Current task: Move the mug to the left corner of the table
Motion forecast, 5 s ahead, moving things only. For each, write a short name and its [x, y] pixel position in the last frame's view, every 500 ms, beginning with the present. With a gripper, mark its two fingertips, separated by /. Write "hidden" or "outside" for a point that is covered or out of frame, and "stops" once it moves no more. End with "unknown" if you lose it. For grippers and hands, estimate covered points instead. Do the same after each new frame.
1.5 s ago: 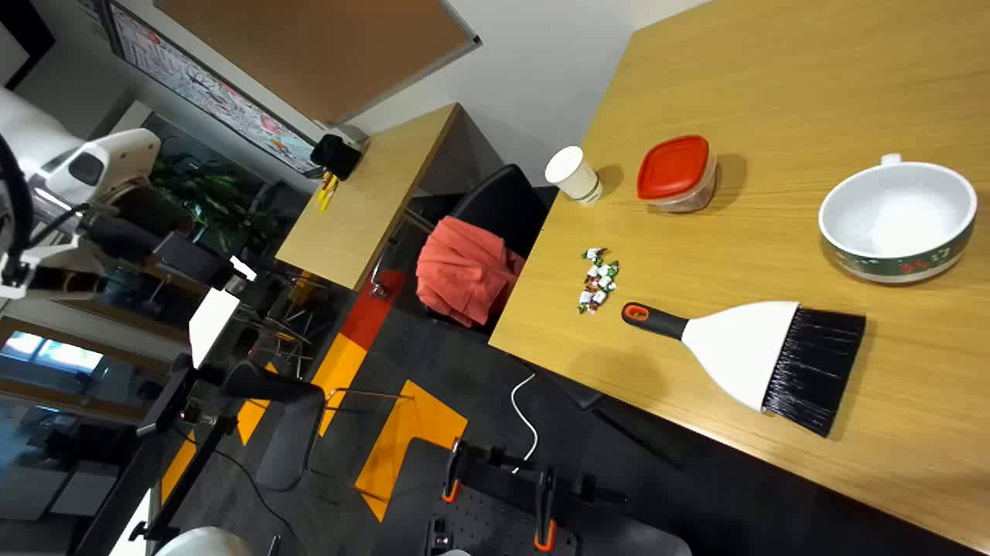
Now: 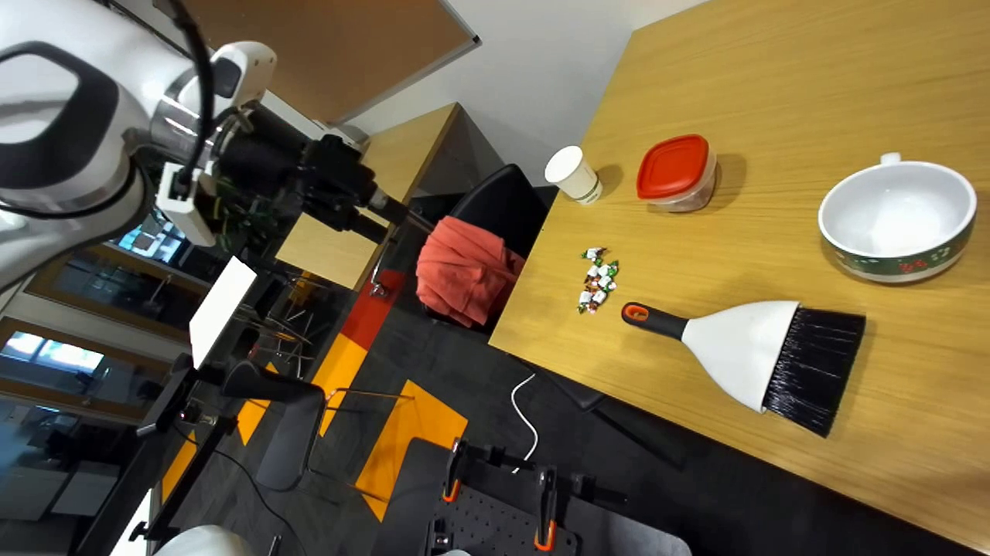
gripper: [404, 215]/[384, 235] [452, 215]/[419, 236] [457, 217]/[424, 238] [555, 210]/[500, 238] [682, 193]/[611, 228] [714, 200]/[638, 233] [721, 209]/[644, 237] [757, 211]/[679, 225] [801, 193]/[720, 209] [829, 185]/[744, 200] [840, 199]/[756, 209]

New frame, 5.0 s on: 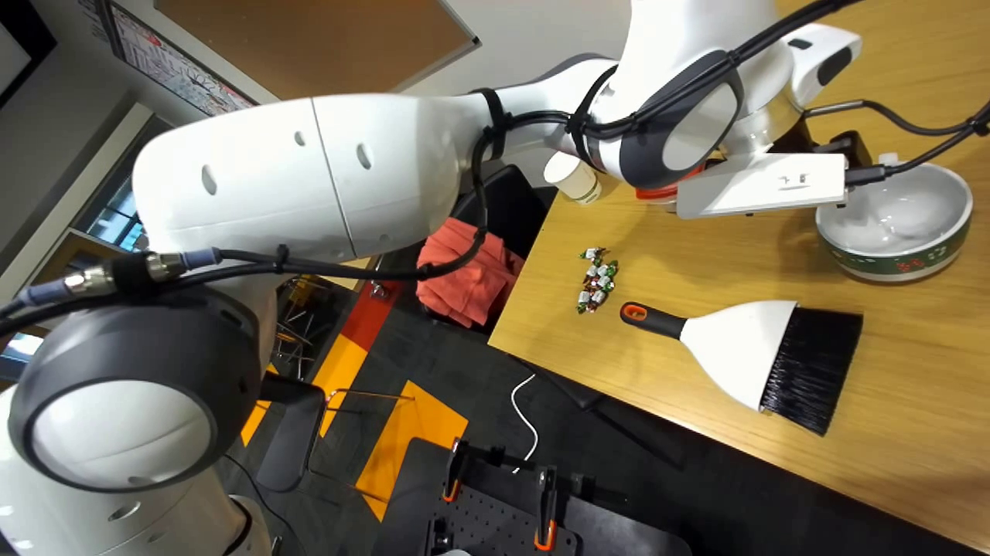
green and white patterned mug: [896, 219] [892, 213] [888, 208] [884, 205] [860, 200] [804, 206] [731, 216] [659, 216] [581, 218] [545, 225] [530, 235]
gripper: [840, 199]/[756, 209] [834, 211]/[772, 217] [821, 213]/[806, 215] [826, 208]/[817, 209] [807, 200]/[798, 201] [755, 209]/[748, 210] [690, 219]/[683, 220] [624, 226]/[619, 229] [551, 231]/[546, 234] [509, 245]/[506, 248] [508, 247]/[505, 251]

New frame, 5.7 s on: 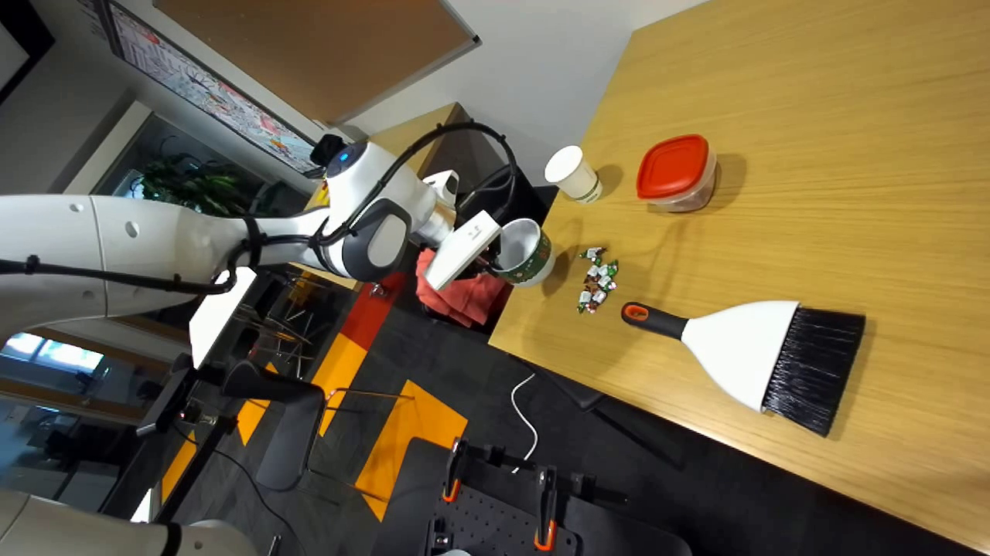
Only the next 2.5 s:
green and white patterned mug: [521, 252] [521, 265] [529, 268] stops
gripper: [500, 269]/[496, 272] [499, 283]/[496, 286] [507, 288]/[505, 292] [515, 294]/[512, 298] [511, 274]/[501, 293] [486, 260]/[462, 298]

